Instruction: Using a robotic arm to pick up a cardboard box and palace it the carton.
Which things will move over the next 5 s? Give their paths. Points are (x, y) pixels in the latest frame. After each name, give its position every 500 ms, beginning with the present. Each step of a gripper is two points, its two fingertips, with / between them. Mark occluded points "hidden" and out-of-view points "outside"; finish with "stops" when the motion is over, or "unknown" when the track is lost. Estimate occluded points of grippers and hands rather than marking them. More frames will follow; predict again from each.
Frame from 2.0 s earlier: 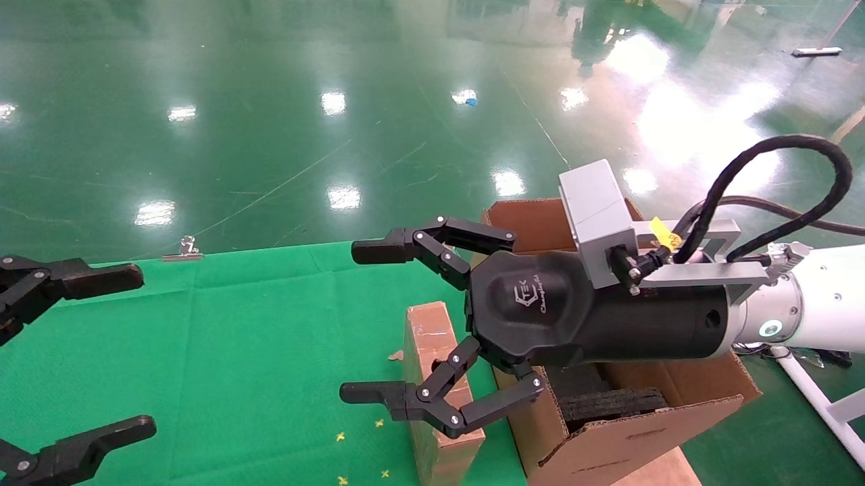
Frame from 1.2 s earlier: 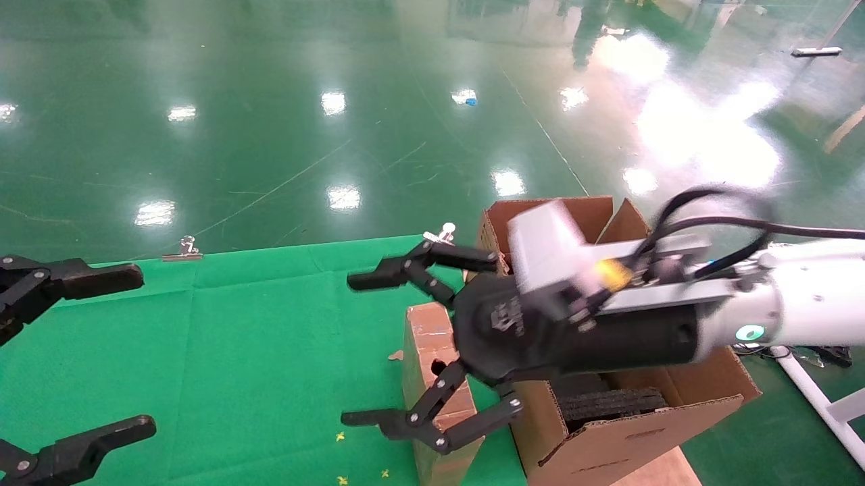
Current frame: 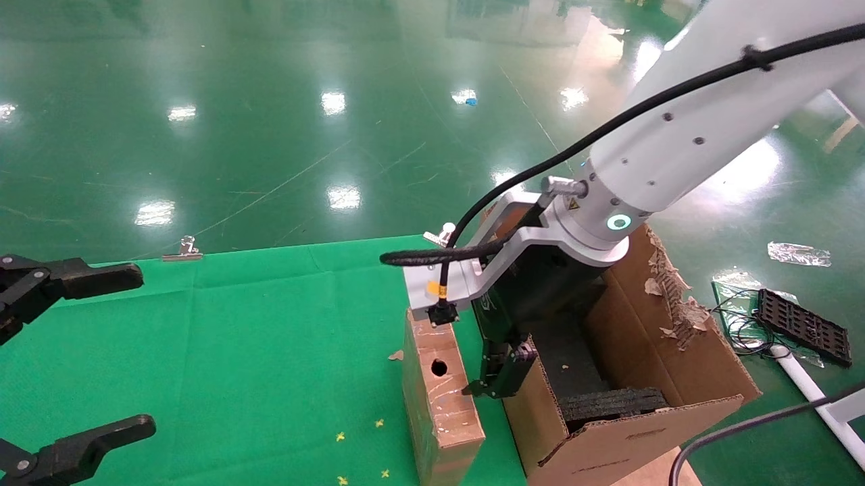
small brown cardboard box: (439, 396) (439, 396) (439, 396) (439, 396) (441, 395) (450, 393) (470, 388) (539, 355) (607, 323) (660, 300) (647, 313)
robot's right gripper: (440, 393)/(421, 324) (454, 397)/(438, 330) (434, 388)/(451, 329) (411, 396)/(453, 359) (410, 407)/(451, 371) (422, 411)/(458, 377) (425, 384)/(446, 363) (503, 189)/(513, 183) (632, 214)/(643, 211) (648, 285)/(659, 284) (636, 312)/(646, 311)

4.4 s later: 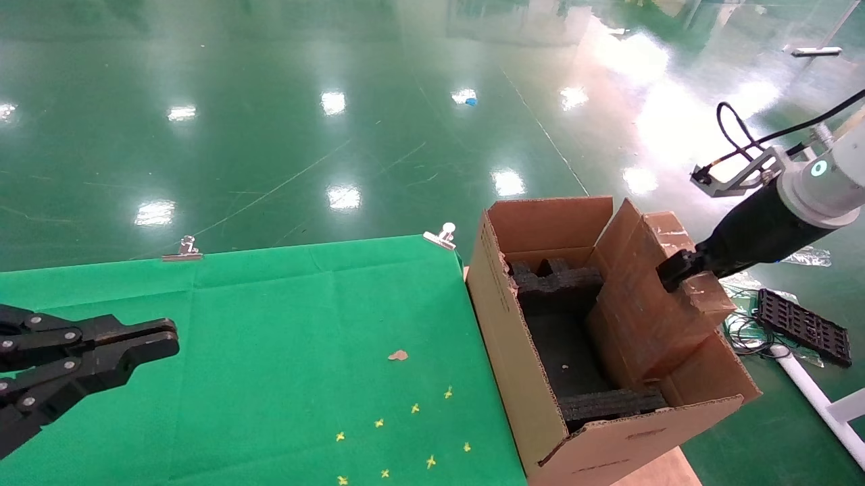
small brown cardboard box: (662, 297) (649, 311) (636, 324) (624, 336) (615, 342) (605, 349) stops
robot's right gripper: (648, 277)/(660, 275) (640, 308)/(650, 306) (617, 328)/(626, 327) (615, 332)/(623, 331) (613, 331)/(630, 329) (603, 303)/(635, 297) (603, 198)/(644, 188) (552, 192)/(590, 181) (450, 233)/(480, 213) (380, 264)/(405, 227) (340, 316)/(358, 239)

